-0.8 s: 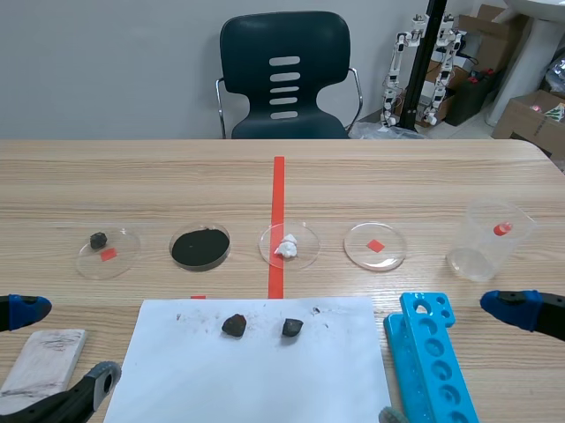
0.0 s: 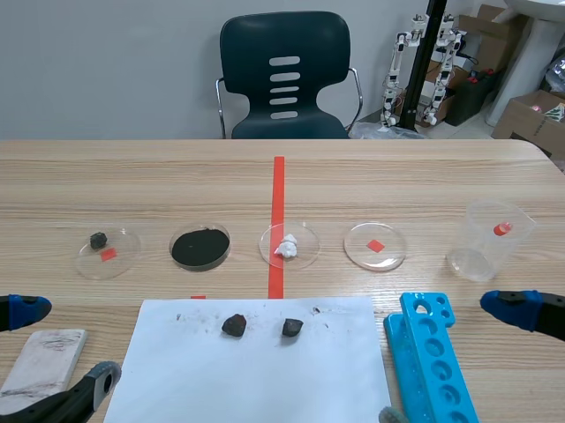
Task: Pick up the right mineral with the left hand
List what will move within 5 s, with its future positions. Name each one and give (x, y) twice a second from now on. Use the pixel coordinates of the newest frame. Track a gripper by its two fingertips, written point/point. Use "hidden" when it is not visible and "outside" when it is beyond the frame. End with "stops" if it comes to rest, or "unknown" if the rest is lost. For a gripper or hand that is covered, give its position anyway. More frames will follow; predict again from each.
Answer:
robot's left gripper: (42, 310)/(103, 362) (42, 309)/(103, 360) (54, 285)/(118, 330) (206, 240)/(257, 297) (268, 278)/(324, 315) (256, 283)/(307, 327) (259, 287)/(311, 339) (259, 304)/(306, 350) (270, 318)/(310, 353) (272, 316)/(297, 335) (274, 314)/(297, 332)

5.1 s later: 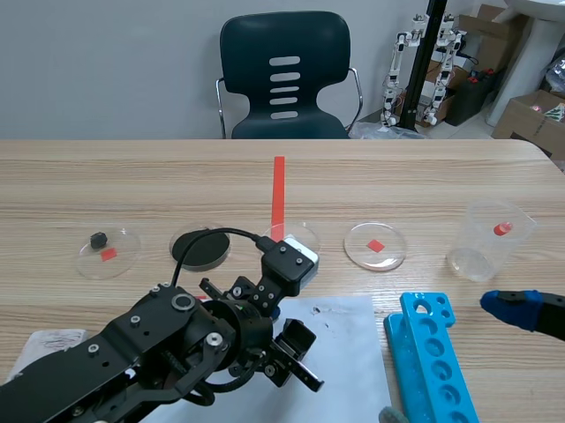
dark gray mineral chunk: (292, 327) hidden (261, 312) (151, 288) (115, 354) (101, 381) stops
robot's left gripper: (276, 315)/(297, 330) (286, 318)/(294, 324) (260, 308)/(269, 315) (149, 281)/(161, 286) (93, 381)/(105, 390) (96, 373)/(108, 381) stops

